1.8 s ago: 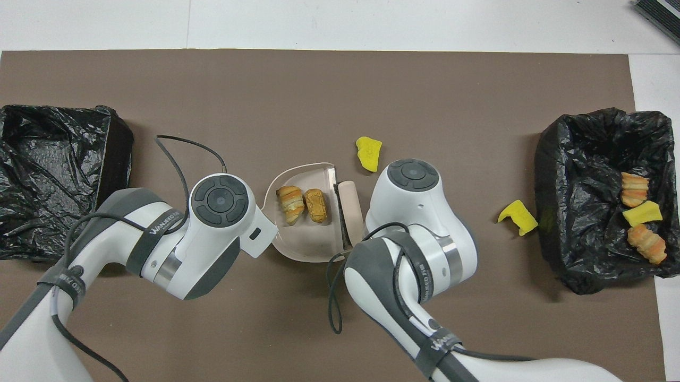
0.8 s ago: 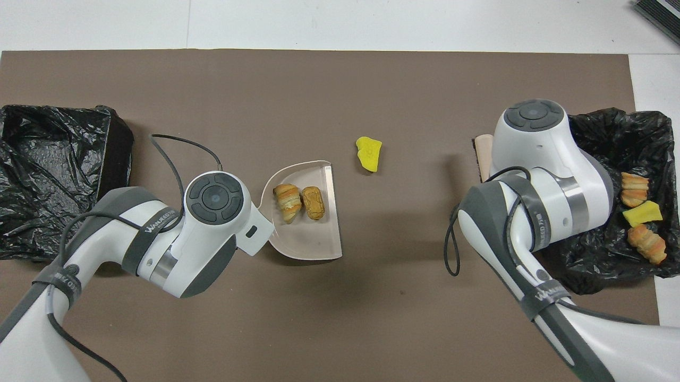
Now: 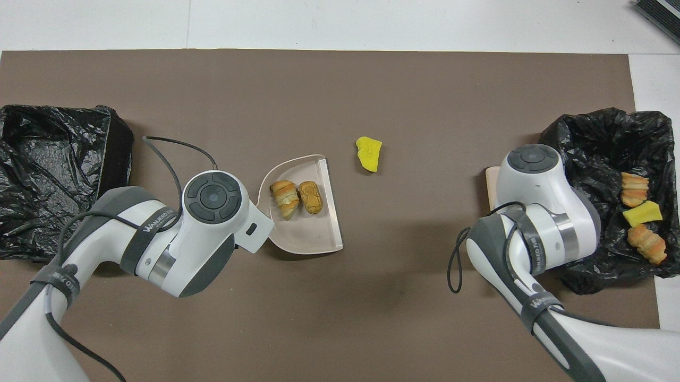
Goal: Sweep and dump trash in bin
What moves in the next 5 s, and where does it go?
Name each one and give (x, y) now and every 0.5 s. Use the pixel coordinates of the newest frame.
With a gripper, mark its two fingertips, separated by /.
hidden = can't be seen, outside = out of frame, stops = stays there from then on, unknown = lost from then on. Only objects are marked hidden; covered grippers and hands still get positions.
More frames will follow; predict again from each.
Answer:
beige hand brush: (499, 223) (435, 221) (406, 207) (436, 194) (415, 193) (366, 211) (329, 224) (361, 202) (389, 183) (395, 181) (327, 215)
brown toy nugget: (310, 197) (310, 197) (310, 197) (310, 197) (310, 197) (309, 198) (307, 198) (308, 198) (308, 198) (308, 199) (298, 210)
yellow sponge piece: (369, 154) (369, 154) (369, 154) (369, 154) (369, 154) (369, 154) (369, 154) (369, 154) (369, 154) (367, 154) (306, 183)
yellow and green sponge piece: hidden hidden (390, 198) (424, 187) (405, 187) hidden hidden hidden (374, 171) (384, 174) (319, 213)
robot's right gripper: (512, 261)/(501, 262) (445, 260)/(435, 261) (414, 250)/(403, 252) (457, 230)/(446, 232) (433, 228)/(422, 230) (374, 254)/(364, 257) (334, 268)/(323, 270) (364, 241)/(353, 242) (416, 218)/(405, 221) (415, 216)/(405, 220) (354, 256)/(344, 260)

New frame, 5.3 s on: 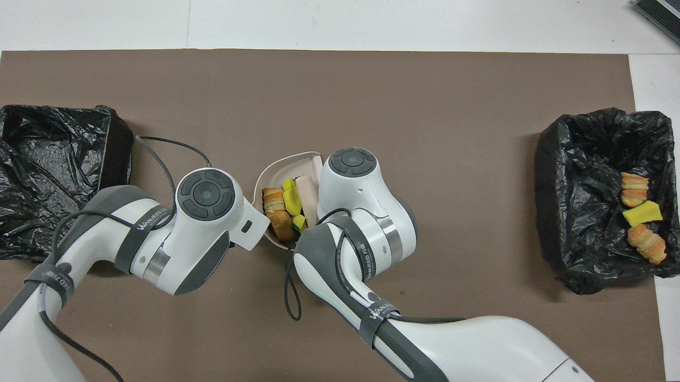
beige dustpan: (288, 204) (287, 204) (284, 203) (284, 203) (281, 204) (271, 202) (255, 202) (245, 207) stops
beige hand brush: (313, 229) (346, 227) (344, 230) (336, 231) (336, 237) (325, 270) (317, 300) (314, 308) (320, 291) (315, 279) (295, 271)
striped toy croissant: (273, 205) (275, 205) (272, 204) (271, 204) (268, 205) (259, 201) (244, 201) (234, 205) stops
brown toy nugget: (282, 224) (295, 225) (296, 225) (290, 226) (285, 226) (275, 224) (260, 224) (248, 228) (245, 232) stops
yellow sponge piece: (292, 196) (304, 194) (301, 193) (300, 194) (297, 195) (288, 192) (273, 192) (263, 197) (261, 201) stops
yellow and green sponge piece: (301, 222) (328, 222) (322, 225) (315, 227) (311, 230) (300, 227) (302, 232) (301, 231) (299, 229) (291, 229) (273, 226)
robot's left gripper: (225, 223)/(223, 210) (224, 222)/(222, 209) (221, 221)/(218, 208) (220, 221)/(217, 208) (217, 220)/(215, 207) (208, 216)/(206, 203) (189, 211)/(188, 198) (172, 214)/(171, 201) (176, 219)/(176, 205) stops
robot's right gripper: (335, 269)/(325, 273) (366, 266)/(356, 268) (361, 271)/(350, 272) (351, 276)/(340, 277) (351, 287)/(339, 289) (351, 316)/(339, 317) (325, 351)/(314, 352) (324, 350)/(313, 352) (327, 338)/(315, 339) (323, 318)/(312, 318) (291, 313)/(280, 313)

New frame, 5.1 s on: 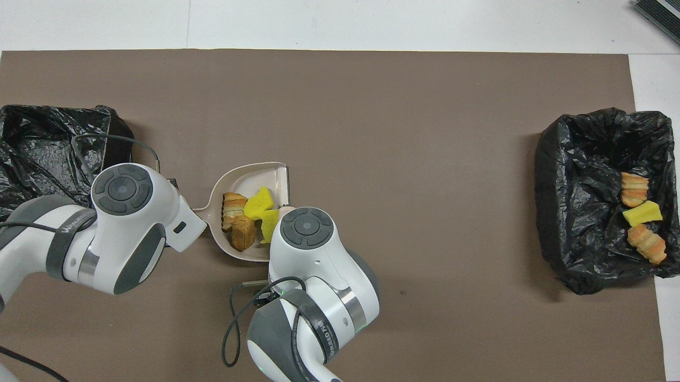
beige dustpan: (244, 211) (244, 211) (238, 210) (168, 187) (45, 173) (0, 180) (0, 181) (0, 186) hidden (37, 164) (145, 144)
beige hand brush: (292, 270) (308, 283) (312, 301) (316, 314) stops
striped toy croissant: (233, 210) (233, 210) (228, 208) (160, 187) (30, 183) hidden hidden (27, 198) stops
brown toy nugget: (243, 233) (243, 233) (238, 231) (174, 211) (39, 201) hidden (34, 202) (50, 197) (52, 192) hidden hidden
yellow sponge piece: (259, 203) (260, 203) (256, 201) (191, 176) (52, 162) hidden (4, 165) (32, 163) (33, 160) hidden hidden
yellow and green sponge piece: (270, 226) (272, 230) (268, 229) (205, 208) (73, 198) (9, 208) (54, 197) (79, 194) stops
robot's left gripper: (177, 221)/(176, 208) (177, 221)/(176, 208) (172, 219)/(172, 206) (97, 201)/(96, 186) outside outside outside outside outside outside (133, 189)/(118, 180)
robot's right gripper: (292, 312)/(281, 313) (316, 321)/(305, 322) (323, 340)/(312, 341) (325, 356)/(314, 357) (342, 335)/(301, 339) (383, 274)/(335, 276) (480, 209)/(431, 216) (593, 170)/(540, 174) (624, 170)/(569, 171) stops

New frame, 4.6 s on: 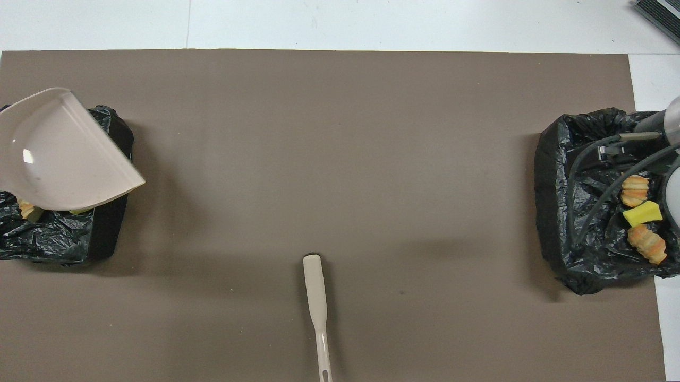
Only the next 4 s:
beige dustpan: (48, 159) (160, 141) (273, 124) (298, 134) (303, 131) (311, 143) stops
robot's left gripper: outside (153, 187)/(138, 179) (269, 192)/(254, 189) (306, 189)/(292, 189) (312, 185)/(299, 186) (322, 192)/(298, 193) (298, 175)/(256, 178) (181, 148)/(127, 143) (60, 141)/outside

